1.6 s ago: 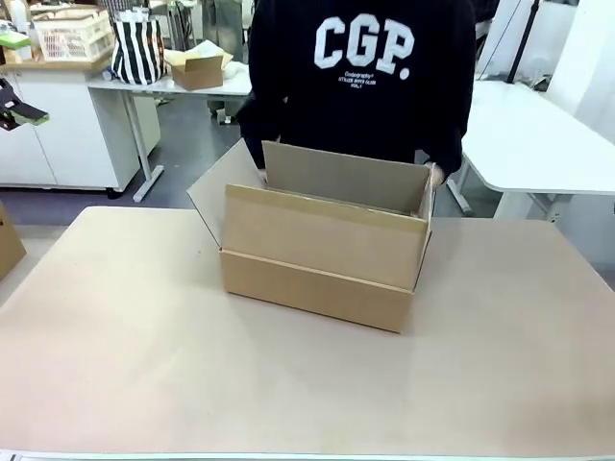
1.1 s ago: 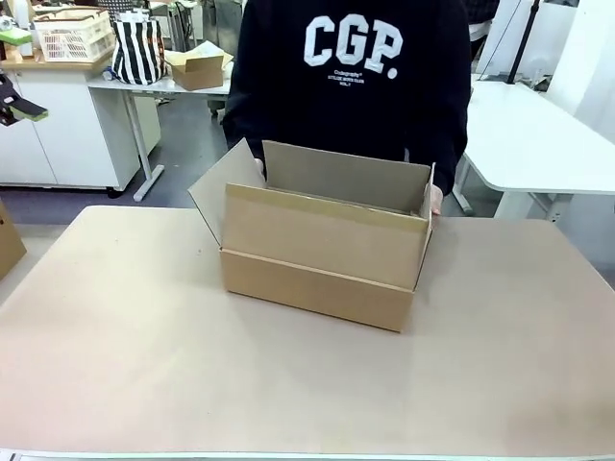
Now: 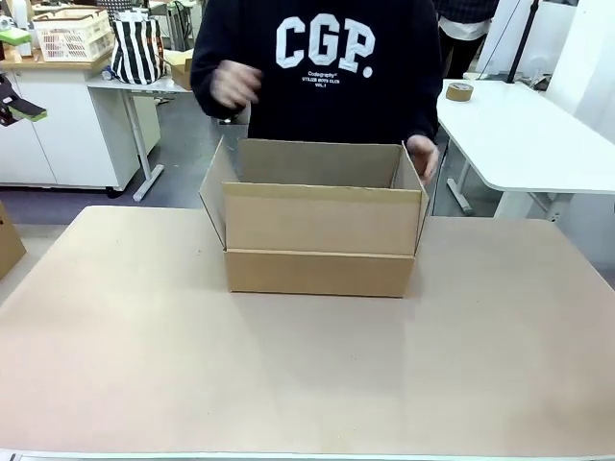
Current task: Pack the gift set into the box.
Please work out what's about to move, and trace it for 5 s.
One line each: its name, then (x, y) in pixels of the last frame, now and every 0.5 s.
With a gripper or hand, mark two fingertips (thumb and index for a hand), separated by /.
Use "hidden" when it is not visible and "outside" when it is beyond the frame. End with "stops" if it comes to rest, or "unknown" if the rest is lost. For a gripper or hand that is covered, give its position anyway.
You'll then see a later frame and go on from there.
brown cardboard box: (315, 221) (315, 221) (315, 221) (315, 221) (317, 221) (318, 222) (318, 223) (318, 223) (318, 233) (318, 241) (317, 242)
hand on the left: (259, 75)/(257, 98) (287, 151)/(279, 170) (315, 228)/(302, 242) (309, 162)/(296, 178) (275, 143)/(260, 151) (268, 183)/(256, 191) (270, 202)/(264, 216) (265, 206)/(258, 227) (272, 194)/(258, 229) (283, 189)/(263, 233) (295, 204)/(272, 244)
hand on the right: (408, 147)/(423, 180) (385, 147)/(408, 148) (362, 147)/(394, 116) (351, 162)/(376, 183) (347, 166)/(367, 189) (347, 166)/(365, 193) (349, 165)/(363, 195) (351, 163)/(361, 196) (357, 173)/(369, 199) (348, 182)/(352, 202) (318, 183)/(296, 204)

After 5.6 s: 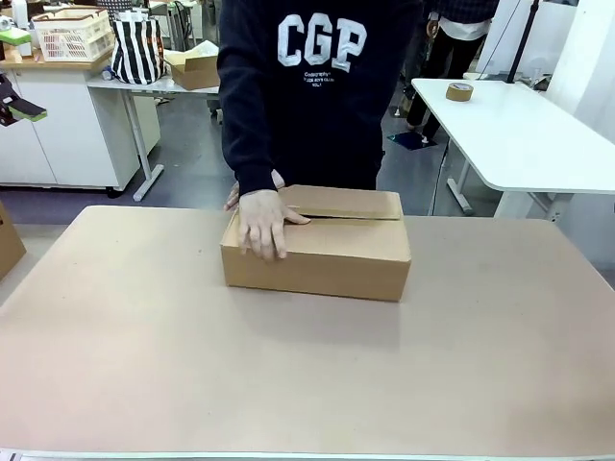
brown cardboard box: (316, 243) (317, 255) (319, 261) stops
hand on the left: (309, 221)/(283, 256) (302, 209)/(260, 236) (298, 194)/(255, 216) (297, 188)/(254, 220) (296, 191)/(254, 221) (294, 195)/(254, 223) (293, 197)/(254, 226) (293, 197)/(253, 226) (292, 197)/(253, 223) (290, 196)/(255, 214) (290, 196)/(255, 214)
hand on the right: (282, 184)/(228, 206) (318, 193)/(317, 211) (343, 201)/(369, 220) (345, 200)/(363, 216) (351, 201)/(366, 217) (351, 204)/(371, 221) (355, 205)/(379, 224) (358, 205)/(379, 222) stops
robot's left gripper: (19, 41)/(40, 113) (19, 41)/(40, 113) (19, 41)/(40, 113) (19, 41)/(40, 113) (19, 41)/(40, 113) (19, 41)/(40, 113) (19, 41)/(40, 113) (19, 41)/(40, 113) (19, 41)/(40, 113) (19, 41)/(40, 113) (44, 62)/(55, 122)

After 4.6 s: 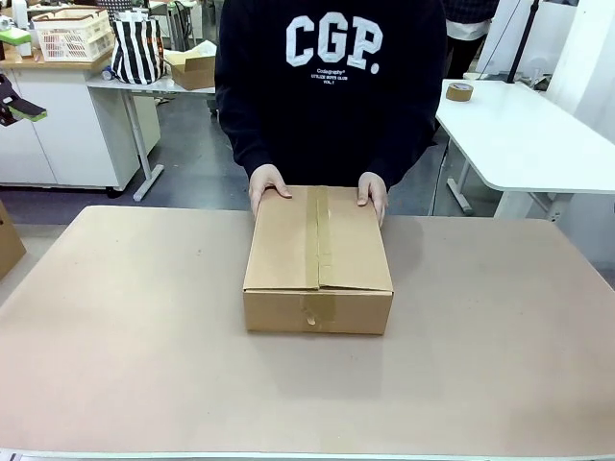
robot's left gripper: (19, 41)/(40, 113) (66, 84)/(69, 130) (201, 157)/(195, 155) (204, 158)/(198, 155) (260, 159)/(246, 134) (264, 170)/(254, 144) (279, 213)/(294, 188) (279, 225)/(291, 201) (280, 238)/(284, 215) (287, 229)/(292, 202) (287, 248)/(295, 220)
robot's right gripper: outside outside (464, 173)/(471, 162) (460, 174)/(466, 166) (399, 158)/(401, 191) (396, 154)/(397, 188) (379, 165)/(383, 201) (367, 206)/(371, 236) (356, 211)/(359, 241) (347, 214)/(351, 241) (345, 224)/(349, 249)

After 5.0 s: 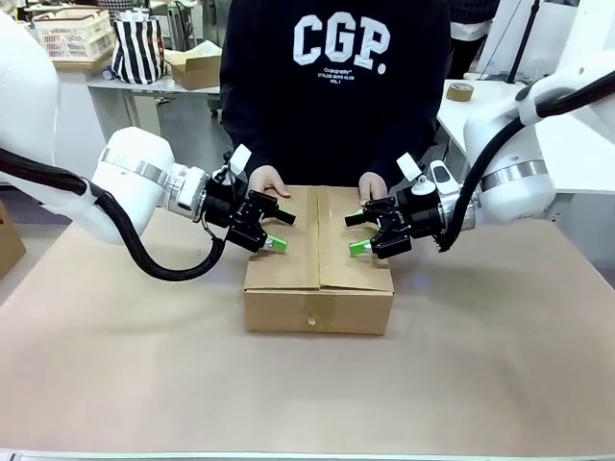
hand on the left: (289, 196)/(255, 214) (289, 196)/(254, 214) (288, 196)/(254, 214) (279, 194)/(253, 212) (263, 192)/(252, 207) outside outside outside outside (394, 186)/(388, 195) (395, 180)/(377, 189)
hand on the right: (363, 205)/(381, 220) (363, 205)/(380, 220) (362, 205)/(380, 220) (369, 202)/(383, 217) (381, 197)/(388, 212) (383, 193)/(387, 206) (382, 189)/(384, 200) (380, 177)/(380, 188) (378, 159)/(375, 171) (412, 90)/(424, 87) (449, 93)/(460, 86)

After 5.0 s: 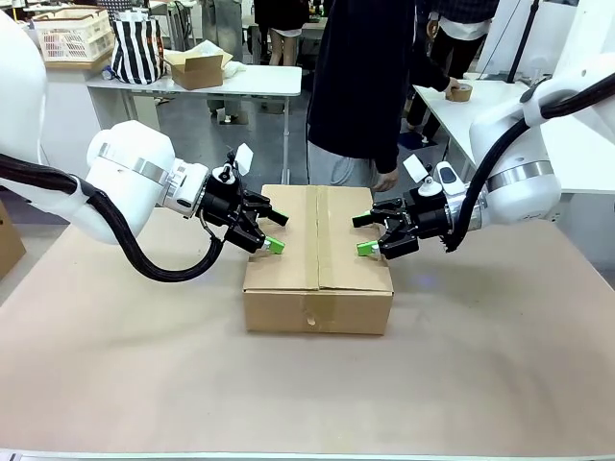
brown packing tape roll: (459, 92) (409, 95) (359, 99) (352, 96) (358, 92) (356, 91) (356, 89) (356, 88) (357, 88) (359, 91) (360, 97)
hand on the left: (395, 180)/(377, 189) (367, 134)/(358, 145) (340, 89)/(339, 100) (339, 68)/(342, 76) (348, 61)/(354, 70) (348, 57)/(355, 68) (342, 59)/(348, 66) (336, 60)/(341, 65) (334, 63)/(337, 64) (336, 66)/(340, 67) (341, 68)/(345, 70)
hand on the right: (449, 93)/(460, 86) (401, 92)/(407, 97) (353, 91)/(353, 108) (348, 86)/(338, 107) (358, 82)/(342, 105) (360, 79)/(341, 106) (364, 76)/(341, 106) (368, 73)/(340, 106) (372, 72)/(341, 108) (377, 73)/(345, 111) (374, 78)/(346, 117)

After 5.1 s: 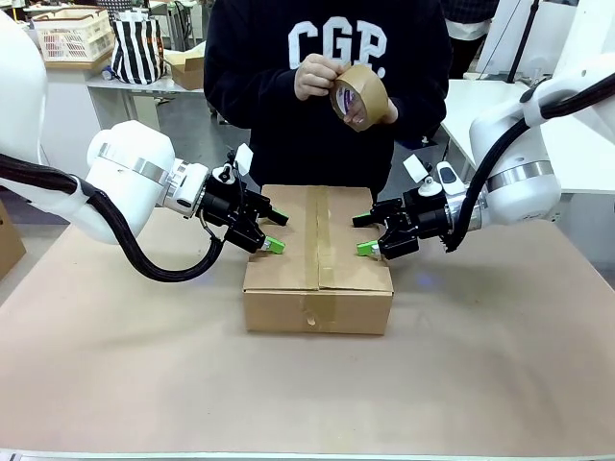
brown packing tape roll: (359, 98) (342, 123) (332, 157) (329, 170) (328, 180) (328, 186) (327, 189) (328, 181) (326, 173) (323, 166) (320, 167)
hand on the left: (342, 68)/(347, 70) (338, 90)/(340, 94) (345, 163)/(347, 171) (333, 242)/(335, 252) (323, 294)/(325, 304) (320, 313)/(323, 322) (322, 320)/(323, 332) (349, 244)/(341, 271) (354, 206)/(343, 240) (350, 199)/(338, 231) (344, 196)/(333, 224)
hand on the right: (373, 80)/(346, 119) (350, 98)/(344, 116) (328, 126)/(343, 152) (324, 150)/(341, 174) (327, 167)/(341, 187) (328, 174)/(342, 193) (330, 175)/(341, 194) (331, 157)/(342, 180) (322, 151)/(338, 171) (313, 141)/(333, 165) (309, 143)/(331, 165)

